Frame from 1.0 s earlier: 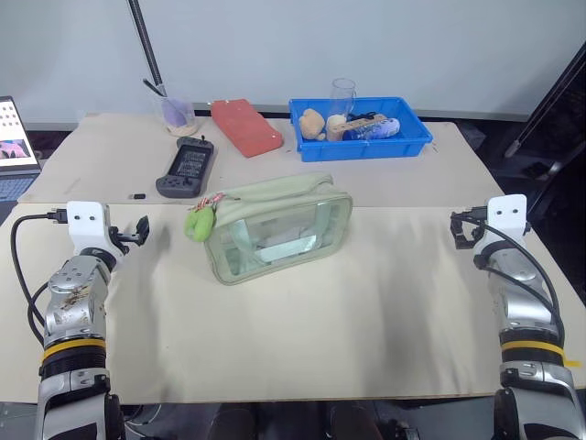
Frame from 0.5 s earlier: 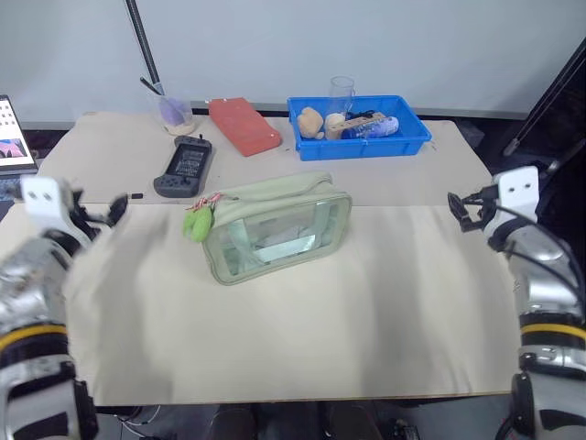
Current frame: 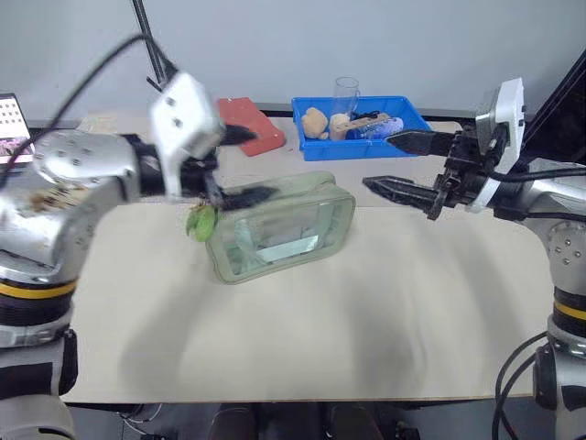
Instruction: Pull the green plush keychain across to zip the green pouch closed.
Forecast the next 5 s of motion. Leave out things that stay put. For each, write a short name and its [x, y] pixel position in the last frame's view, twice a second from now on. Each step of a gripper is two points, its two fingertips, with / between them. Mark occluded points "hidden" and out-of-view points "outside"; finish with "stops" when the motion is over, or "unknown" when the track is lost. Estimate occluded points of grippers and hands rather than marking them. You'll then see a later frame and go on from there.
green zip pouch with clear window: [277, 227] [285, 226] [292, 226] [300, 229] stops
green plush keychain: [200, 223] [205, 223] [211, 215] hidden hidden hidden [226, 196] [225, 181] [250, 171] [281, 191] [282, 188]
left gripper: [278, 190]/[257, 136] [299, 216]/[295, 190] [304, 217]/[303, 205] [312, 223]/[315, 212] [316, 237]/[323, 189] [285, 235]/[279, 178] [228, 204]/[210, 173] [223, 188]/[219, 180] [236, 182]/[229, 163] [251, 212]/[236, 167] [240, 221]/[239, 217]
right gripper: [362, 181]/[385, 138] [341, 207]/[360, 157] [347, 226]/[366, 177] [352, 239]/[369, 192] [356, 240]/[370, 204] [357, 234]/[365, 219] [359, 230]/[365, 223] [358, 230]/[364, 223] [359, 230]/[365, 223] stops

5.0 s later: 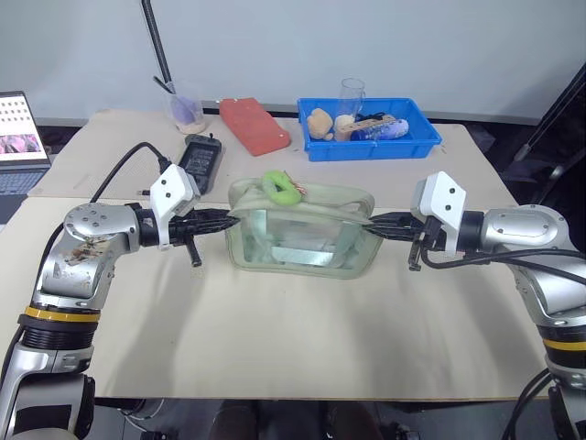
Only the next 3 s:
green plush keychain: [282, 188] [282, 188] [284, 189] [283, 181] [408, 176] hidden [380, 241]
left gripper: [240, 221]/[239, 217] [240, 220]/[239, 216] [242, 222]/[241, 218] [243, 223]/[242, 219] [235, 220]/[234, 217] [238, 219]/[237, 216] [231, 213]/[207, 179]
right gripper: [362, 226]/[367, 219] [351, 211]/[364, 168] [288, 215]/[298, 180] [278, 194]/[284, 186] [403, 178]/[404, 173] [370, 249]/[372, 246] [385, 213]/[407, 189]

